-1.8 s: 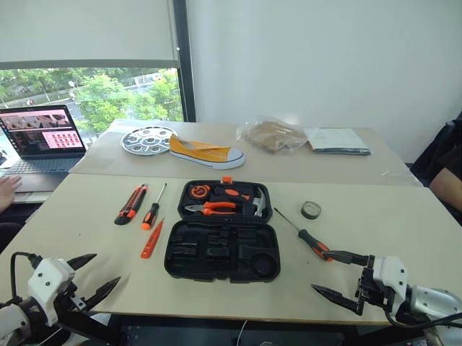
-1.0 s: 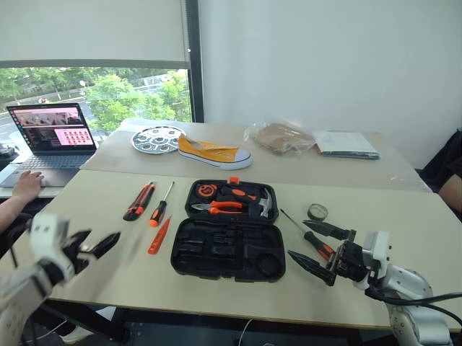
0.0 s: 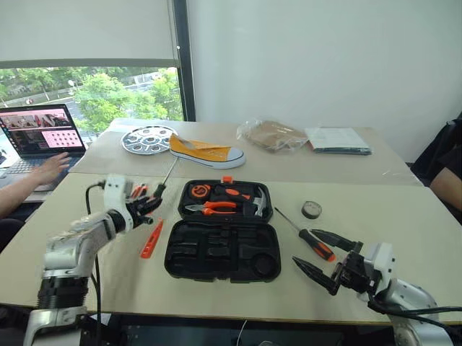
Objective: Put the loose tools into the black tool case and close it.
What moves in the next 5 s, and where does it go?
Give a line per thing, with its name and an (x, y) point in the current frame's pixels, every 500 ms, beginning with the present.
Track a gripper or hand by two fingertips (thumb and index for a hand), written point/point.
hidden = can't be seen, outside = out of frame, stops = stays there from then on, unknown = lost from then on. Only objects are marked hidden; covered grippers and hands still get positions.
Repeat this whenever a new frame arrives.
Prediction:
short orange and black screwdriver: (158, 192) (193, 215) (209, 228) (211, 231) (211, 231) (211, 231) (211, 231) (214, 231) (207, 231) (204, 230) (208, 230)
long orange and black screwdriver: (313, 241) (313, 241) (315, 242) (316, 242) (316, 242) (315, 242) (314, 241) (320, 244) (292, 227) (265, 221) (253, 233)
left gripper: (156, 197)/(162, 199) (186, 216)/(186, 221) (200, 226)/(198, 234) (212, 226)/(211, 232) (201, 228)/(203, 238) (172, 233)/(177, 252) (149, 237)/(157, 265) (156, 236)/(164, 269) (156, 237)/(164, 268) (153, 240)/(163, 271) (153, 243)/(163, 274)
right gripper: (310, 230)/(292, 257) (320, 231)/(300, 259) (324, 232)/(303, 260) (324, 234)/(303, 263) (335, 245)/(313, 272) (353, 259)/(331, 284) (357, 259)/(335, 281) (326, 238)/(316, 251) (291, 223)/(289, 234) (265, 217)/(264, 230) (254, 227)/(252, 238)
hand on the left: (52, 158)/(67, 153) (46, 159)/(63, 151) outside outside outside outside outside (14, 168)/(20, 155) outside outside outside

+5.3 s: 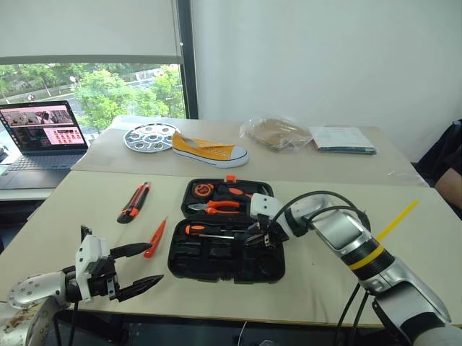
short orange and black screwdriver: (211, 230) (206, 231) (205, 231) (203, 230) (203, 231) (201, 231) (207, 231) (205, 230) (207, 230) stops
orange voltage tester pen: (155, 240) (151, 242) (149, 243) (148, 243) (147, 243) (146, 244) (151, 242) (150, 241) (154, 236) (172, 221) (200, 245)
orange and black utility knife: (134, 203) (128, 205) (127, 205) (126, 206) (125, 206) (123, 207) (129, 205) (129, 205) (132, 204) stops
left gripper: (153, 245)/(164, 275) (153, 245)/(164, 275) (154, 241)/(165, 272) (153, 241)/(165, 271) (150, 241)/(162, 270) (124, 252)/(142, 276) (68, 265)/(96, 274) (122, 227)/(146, 233) (149, 235)/(160, 236) (168, 220)/(173, 227) (195, 242)/(196, 251)
right gripper: (247, 232)/(245, 243) (245, 219)/(244, 238) (235, 239)/(232, 244) (234, 234)/(232, 239) (236, 230)/(234, 234) (240, 228)/(238, 236) (277, 215)/(270, 239) (293, 210)/(282, 242) (290, 207)/(279, 241) (298, 211)/(287, 245) (300, 219)/(289, 253)

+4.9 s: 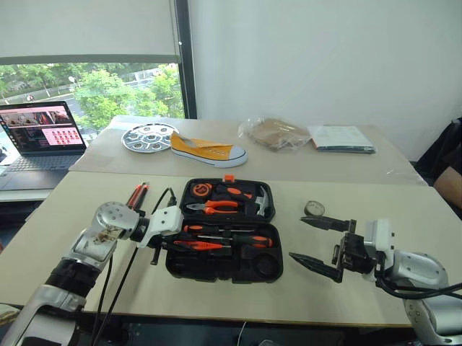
orange and black utility knife: (133, 204) (131, 205) (130, 206) (133, 204) (134, 203) (131, 204) (129, 205) (137, 203) (142, 202) (132, 204) (186, 244)
left gripper: (195, 243)/(196, 252) (193, 239)/(195, 249) (191, 241)/(188, 251) (203, 235)/(201, 249) (206, 234)/(206, 239) (186, 234)/(190, 243) (166, 234)/(173, 247) (90, 244)/(118, 257) (103, 203)/(128, 205) (130, 205)/(144, 205) (179, 237)/(182, 256)
right gripper: (300, 218)/(289, 253) (300, 221)/(289, 255) (300, 219)/(288, 253) (300, 220)/(287, 254) (299, 222)/(287, 256) (299, 223)/(287, 257) (299, 224)/(287, 258) (300, 225)/(287, 259) (295, 218)/(279, 248) (293, 220)/(277, 248) (293, 232)/(283, 270)
hand on the left: outside outside outside (2, 241)/(8, 244) (2, 239)/(9, 244) outside outside (5, 234)/(12, 242) (9, 231)/(17, 239) outside (4, 236)/(9, 244)

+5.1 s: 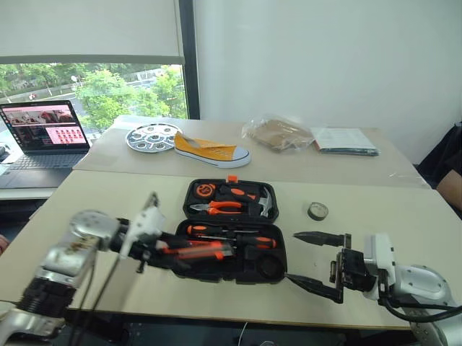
orange and black utility knife: (196, 252) (211, 261) (215, 261) (221, 263) stops
roll of black tape: (318, 211) (318, 211) (319, 212) (324, 214) (326, 214) (323, 213) (323, 213) (323, 213) (320, 211) (324, 212) (278, 237)
left gripper: (189, 243)/(190, 267) (204, 253)/(206, 274) (208, 253)/(210, 273) (215, 254)/(217, 273) (218, 254)/(220, 267) (218, 254)/(218, 258) (217, 254)/(217, 258) (204, 241)/(205, 251) (179, 209)/(187, 238) (186, 211)/(195, 239) (191, 230)/(194, 264)
right gripper: (293, 234)/(284, 274) (294, 237)/(285, 276) (294, 237)/(286, 274) (294, 237)/(284, 273) (292, 240)/(282, 276) (293, 242)/(283, 277) (307, 243)/(295, 277) (338, 240)/(321, 269) (347, 211)/(330, 231) (318, 207)/(315, 217) (278, 240)/(274, 252)
hand on the left: (4, 236)/(9, 244) (6, 237)/(12, 243) (8, 238)/(16, 242) (14, 234)/(22, 238) (11, 238)/(19, 242) (11, 237)/(19, 241) (13, 234)/(22, 239) (13, 236)/(21, 242) (8, 244)/(16, 248) stops

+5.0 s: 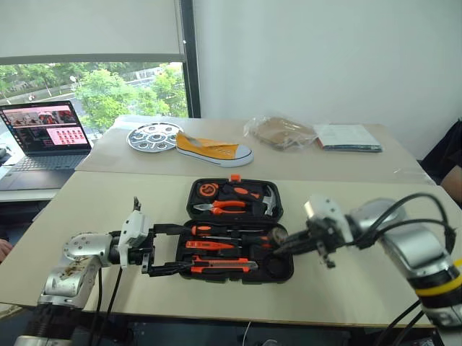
orange voltage tester pen: (210, 245) (214, 245) (215, 246) (211, 247) (207, 251) (207, 252) (208, 251) (207, 252) (207, 247) (208, 254) hidden
orange and black utility knife: (221, 265) (225, 265) (226, 265) (223, 265) (218, 271) (217, 272) (218, 272) (217, 272) (218, 264) (222, 274) hidden
roll of black tape: (278, 237) (281, 261) (281, 265) (277, 265) (274, 271) (273, 275) (274, 275) (274, 276) (276, 264) (277, 269) hidden
black tool case: (235, 232) (238, 232) (239, 233) (235, 232) (232, 237) (232, 240) (232, 240) (232, 240) (232, 228) (233, 239) (236, 261)
left gripper: (191, 230)/(194, 264) (193, 233)/(196, 267) (170, 218)/(179, 244) (173, 216)/(178, 220) (184, 226)/(184, 230) (180, 220)/(181, 224) (184, 213)/(186, 216) (195, 211)/(196, 216) (189, 205)/(189, 209) (175, 219)/(177, 223) (163, 237)/(168, 254)
right gripper: (278, 240)/(274, 252) (282, 262)/(276, 274) (282, 241)/(283, 261) (289, 220)/(288, 222) (279, 229)/(279, 233) (292, 224)/(284, 233) (291, 214)/(283, 223) (276, 212)/(275, 217) (278, 206)/(278, 211) (286, 213)/(284, 219) (305, 246)/(303, 263)

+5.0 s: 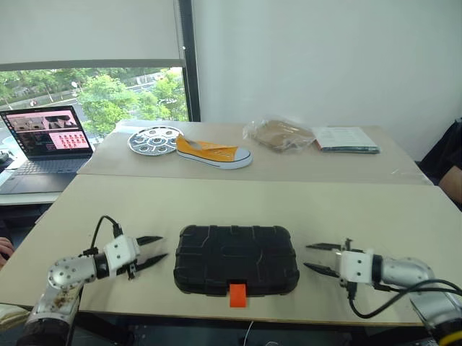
black tool case: (236, 261) (232, 260) (220, 256) (226, 249) (221, 247) (221, 247) (220, 247) (224, 248) (227, 249) stops
left gripper: (163, 237)/(168, 254) (186, 214)/(188, 217) (182, 227)/(184, 231) (191, 216)/(193, 219) (217, 226)/(218, 228) (219, 225)/(220, 228) (220, 225)/(221, 228) (224, 228)/(225, 231) (230, 230)/(230, 233) stops
right gripper: (305, 246)/(303, 263) (294, 287)/(294, 290) (279, 259)/(278, 263) (284, 254)/(282, 257) (265, 272)/(264, 275) (258, 264)/(257, 267) (252, 263)/(252, 266) (261, 273)/(260, 276) (245, 275)/(244, 278) (261, 272)/(260, 275) (255, 268)/(254, 271)
hand on the left: (8, 241)/(14, 252) (6, 241)/(12, 252) outside (7, 233)/(12, 246) (4, 240)/(9, 251) (4, 241)/(10, 252) (4, 242)/(10, 253) (10, 241)/(15, 254) (15, 242)/(20, 256) stops

